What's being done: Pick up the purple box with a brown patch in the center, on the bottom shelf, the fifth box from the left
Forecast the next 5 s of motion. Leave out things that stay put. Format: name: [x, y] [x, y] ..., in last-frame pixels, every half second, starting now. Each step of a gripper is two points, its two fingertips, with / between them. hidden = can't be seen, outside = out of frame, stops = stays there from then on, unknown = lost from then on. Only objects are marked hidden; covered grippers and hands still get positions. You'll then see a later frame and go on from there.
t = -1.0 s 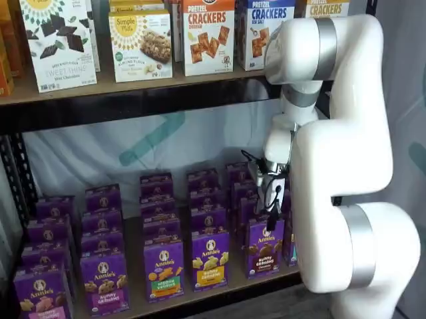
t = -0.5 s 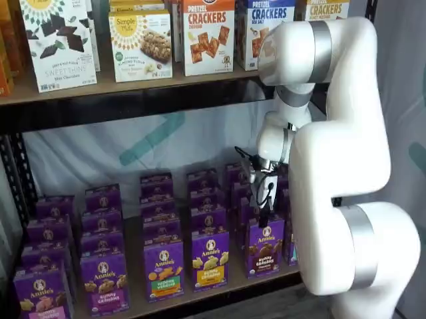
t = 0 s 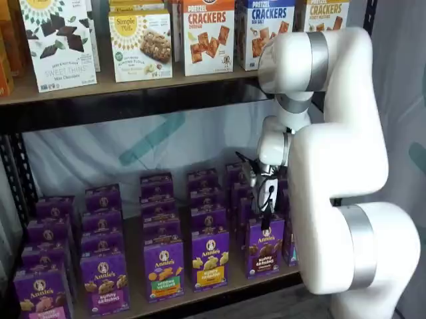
purple chocolate Bunny Grahams box: [265, 248] [265, 248] [265, 248] [265, 248] [265, 248] [265, 248] [265, 249] [265, 249] [264, 250] [264, 251] [269, 256]
robot gripper: [265, 230]/[258, 217] [266, 236]/[258, 223] [266, 242]/[258, 228] [266, 247]/[258, 233] [263, 247]/[258, 237] [262, 245]/[259, 239] [262, 245]/[259, 239] [262, 245]/[259, 239] [262, 245]/[259, 239] [262, 244]/[260, 239] [266, 249]/[263, 243]

